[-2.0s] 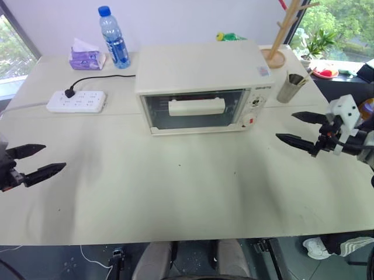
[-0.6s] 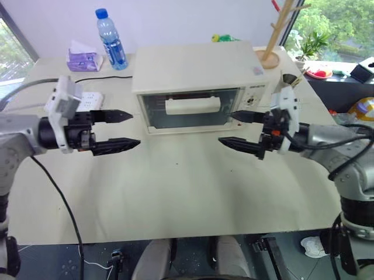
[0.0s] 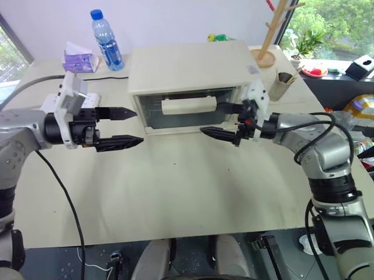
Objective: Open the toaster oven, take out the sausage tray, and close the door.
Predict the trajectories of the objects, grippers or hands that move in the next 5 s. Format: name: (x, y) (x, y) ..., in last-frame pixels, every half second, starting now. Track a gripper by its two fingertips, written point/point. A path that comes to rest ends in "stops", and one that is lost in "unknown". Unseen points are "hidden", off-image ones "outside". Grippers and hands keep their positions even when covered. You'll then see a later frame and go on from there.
glass toaster oven door with white handle: (188, 111) (186, 118) (188, 124) (188, 126) (189, 129) (191, 141) (191, 150) (190, 152) stops
left gripper: (137, 114)/(144, 139) (137, 104)/(146, 128) (152, 103)/(152, 107) (153, 114)/(154, 117) (156, 122)/(158, 125) (158, 138)/(160, 140) (159, 150)/(160, 152) (154, 140)/(158, 149) (149, 125)/(156, 139) (146, 113)/(156, 132) (148, 112)/(158, 129)
right gripper: (210, 107)/(200, 129) (206, 118)/(196, 143) (206, 127)/(194, 152) (212, 131)/(200, 155) (239, 138)/(229, 162) (268, 120)/(256, 143) (266, 118)/(253, 140) (249, 116)/(237, 135) (222, 115)/(214, 128) (199, 113)/(194, 120) (194, 102)/(193, 112)

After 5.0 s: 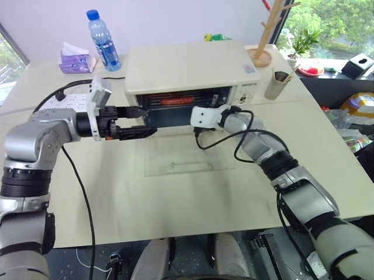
metal baking tray: (183, 97) (181, 98) (179, 101) (180, 107) (179, 107) (178, 106) (179, 105) (179, 105) (183, 108) (189, 127) (188, 132)
red sausage: (179, 101) (176, 101) (175, 105) (176, 114) (174, 113) (173, 112) (176, 109) (179, 108) (182, 113) (189, 132) (189, 137)
red sausage: (164, 95) (161, 94) (161, 95) (162, 101) (160, 101) (159, 100) (161, 97) (162, 97) (166, 101) (170, 120) (168, 126)
red sausage: hidden hidden hidden (160, 95) (159, 95) (158, 94) (158, 93) (160, 92) (162, 96) (165, 116) (162, 121)
left gripper: (148, 112)/(158, 129) (150, 112)/(158, 128) (150, 111)/(158, 127) (149, 110)/(158, 126) (149, 109)/(157, 125) (148, 108)/(157, 123) (149, 106)/(158, 121) (150, 105)/(158, 120) (151, 104)/(160, 119) (147, 99)/(155, 114) (144, 117)/(148, 128)
right gripper: (194, 102)/(193, 112) (193, 101)/(192, 107) (193, 104)/(193, 108) (198, 112)/(199, 117) (200, 111)/(202, 119) (194, 106)/(197, 114) (195, 107)/(197, 112) (196, 109)/(198, 113) (200, 114)/(202, 118) (207, 129)/(209, 134) (207, 133)/(209, 137)

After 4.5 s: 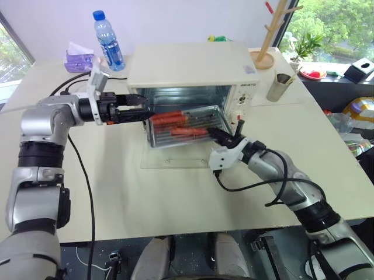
metal baking tray: (189, 127) (188, 132) (187, 138) (186, 143) (186, 143) (187, 144) (187, 143) (187, 143) (188, 148) (177, 148) (126, 153)
red sausage: (189, 132) (189, 137) (188, 143) (187, 148) (187, 149) (188, 149) (189, 148) (189, 149) (189, 153) (183, 165) (142, 163)
red sausage: (170, 120) (168, 126) (165, 131) (162, 136) (161, 136) (163, 136) (165, 137) (168, 140) (170, 144) (160, 148) (113, 155)
red sausage: (165, 116) (162, 121) (159, 126) (156, 130) (155, 130) (156, 131) (158, 132) (161, 135) (161, 139) (151, 143) (102, 153)
left gripper: (147, 99)/(155, 114) (144, 117)/(148, 128) (141, 135)/(141, 142) (149, 148)/(144, 157) (163, 145)/(156, 154) (164, 143)/(157, 152) (165, 144)/(159, 152) (164, 149)/(161, 154) (165, 154)/(162, 159) (156, 157)/(153, 162) (113, 165)/(112, 170)
right gripper: (207, 129)/(209, 134) (207, 133)/(209, 137) (206, 136)/(209, 141) (206, 139)/(208, 144) (206, 139)/(209, 144) (207, 140)/(210, 145) (207, 139)/(210, 144) (207, 139)/(210, 144) (208, 143)/(212, 149) (224, 139)/(221, 158) (254, 133)/(243, 150)

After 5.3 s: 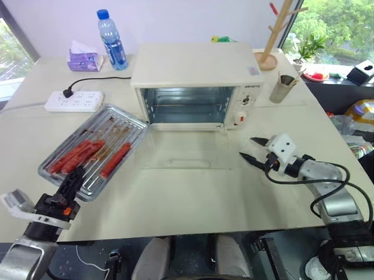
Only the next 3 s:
glass toaster oven door with white handle: (185, 149) (185, 149) (186, 142) (184, 114) (185, 108) stops
metal baking tray: (95, 152) (76, 151) (65, 160) (85, 166) (120, 167) (157, 167) (188, 166)
red sausage: (116, 160) (101, 156) (89, 164) (106, 171) (134, 175) (162, 178) (187, 180)
red sausage: (84, 156) (66, 158) (55, 169) (77, 168) (123, 169) (171, 171) (212, 173)
red sausage: (70, 156) (52, 160) (41, 172) (62, 171) (100, 167) (140, 163) (174, 158)
left gripper: (82, 167)/(82, 171) (65, 169)/(66, 173) (54, 179)/(55, 184) (72, 181)/(72, 185) (103, 176)/(102, 180) (136, 171)/(134, 174) (165, 164)/(159, 170)
right gripper: (250, 138)/(239, 153) (239, 146)/(230, 160) (223, 142)/(215, 156) (225, 141)/(218, 157) (238, 149)/(229, 168) (252, 157)/(242, 179) (262, 164)/(251, 189)

